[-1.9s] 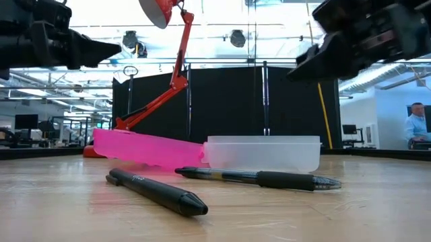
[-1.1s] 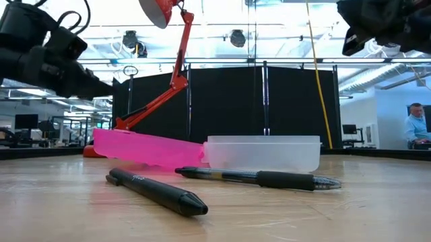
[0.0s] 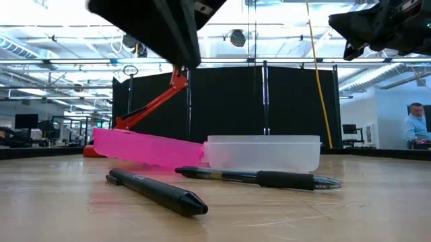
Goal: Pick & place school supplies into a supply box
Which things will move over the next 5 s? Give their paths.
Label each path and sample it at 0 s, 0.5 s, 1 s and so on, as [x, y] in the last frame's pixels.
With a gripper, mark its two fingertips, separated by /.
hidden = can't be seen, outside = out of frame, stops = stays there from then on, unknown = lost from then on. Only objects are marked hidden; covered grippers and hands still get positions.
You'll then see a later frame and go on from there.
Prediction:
solid black pen: [158, 192] [158, 192] [140, 196] [114, 198] [90, 195] [67, 191] [44, 187] [36, 187] [33, 189] [24, 193] [11, 187]
robot's left gripper: [192, 55]/[182, 54] [185, 123]/[95, 131] [155, 210]/[87, 229] [86, 228]/[73, 232] [116, 120]/[114, 120] [160, 109]/[151, 109] [46, 118]/[44, 118] [82, 161]/[29, 166] [58, 202]/outside [21, 214]/[11, 215] [66, 120]/[66, 120]

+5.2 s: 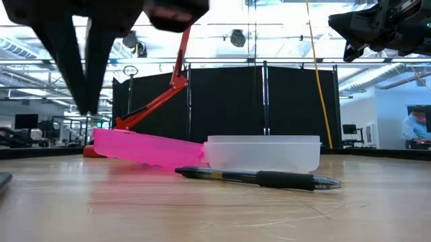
clear gel pen with black grip: [259, 178] [259, 178] [259, 178] [259, 178] [259, 178] [257, 177] [249, 177] [284, 176] hidden hidden hidden
robot's left gripper: [85, 102]/[84, 102] outside [64, 22]/[64, 22] [66, 4]/[65, 3] outside [79, 4]/[75, 2] [79, 6]/[75, 4] [79, 7]/[75, 5] [75, 9]/[71, 6] [75, 3]/[71, 1] [76, 3]/[71, 0]
robot's right gripper: [329, 11]/[329, 11] [328, 14]/[328, 14] [299, 27]/[299, 27] outside outside/[263, 37] [269, 142]/[284, 149] [286, 206]/[290, 201] [314, 195]/[314, 194] [255, 13]/[257, 16] [245, 118]/[248, 119] [246, 145]/[250, 147]

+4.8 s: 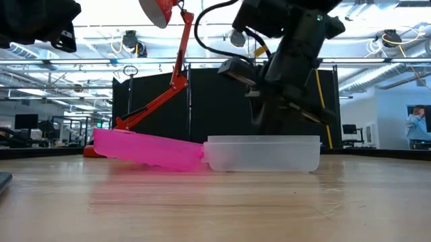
solid black pen: [2, 183] [2, 183] [2, 183] [2, 183] [2, 183] [2, 183] [2, 183] [2, 183] [1, 183] [3, 200] [14, 214]
robot's left gripper: [75, 3]/[71, 1] [75, 3]/[71, 0] [75, 3]/[71, 0] [75, 7]/[71, 4] [64, 19]/[58, 16] [65, 20]/[59, 18] [64, 21]/[59, 19] [64, 21]/[59, 19] [62, 36]/[57, 34] outside outside
robot's right gripper: [248, 139]/[251, 140] [241, 142]/[253, 148] [235, 103]/[246, 112] outside/[147, 1] outside [24, 48]/[38, 58] outside/[70, 134] outside/[53, 146] outside/[44, 158] outside/[27, 121] outside/[88, 237]

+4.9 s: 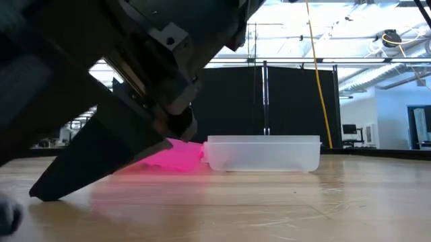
solid black pen: [4, 214] [54, 212] [130, 186] [198, 153] hidden hidden hidden hidden hidden hidden hidden
translucent supply box with pink lid: [207, 152] [207, 152] [207, 152] [207, 152] [207, 152] [203, 152] [197, 152] stops
robot's right gripper: outside/[45, 192] outside outside/[220, 238] outside [245, 18]/[247, 20] [248, 100]/[251, 101] [237, 138]/[239, 140] [232, 139]/[241, 145] [224, 89]/[236, 101] [259, 0]/[259, 1] [297, 7]/[297, 7]

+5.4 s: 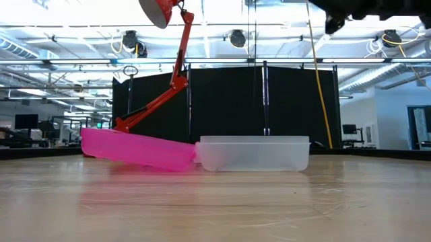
robot's left gripper: outside [110, 18]/[110, 18] [95, 24]/[95, 24] [85, 22]/[85, 22] [85, 43]/[85, 43] [73, 40]/[73, 40] [92, 68]/[92, 68] [92, 69]/[91, 69] [92, 64]/[92, 64] stops
robot's right gripper: outside [319, 20]/[319, 20] [341, 29]/[341, 29] [344, 45]/[344, 45] [340, 59]/[340, 59] [344, 60]/[344, 60] [338, 70]/[338, 70] stops

